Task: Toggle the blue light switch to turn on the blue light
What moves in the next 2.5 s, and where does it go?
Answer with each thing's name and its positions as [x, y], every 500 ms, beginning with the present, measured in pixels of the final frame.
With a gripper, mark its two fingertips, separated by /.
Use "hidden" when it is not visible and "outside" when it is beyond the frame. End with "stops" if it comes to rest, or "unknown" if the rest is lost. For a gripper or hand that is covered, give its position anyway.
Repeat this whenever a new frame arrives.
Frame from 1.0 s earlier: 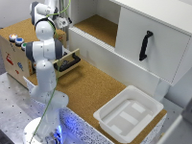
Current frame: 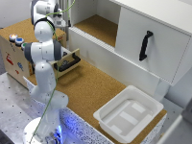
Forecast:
gripper: [56, 28]/[46, 28] [59, 30]/[48, 29] [57, 30]/[46, 29] [47, 29]/[36, 28] [36, 29]/[25, 30] [30, 29]/[18, 31]

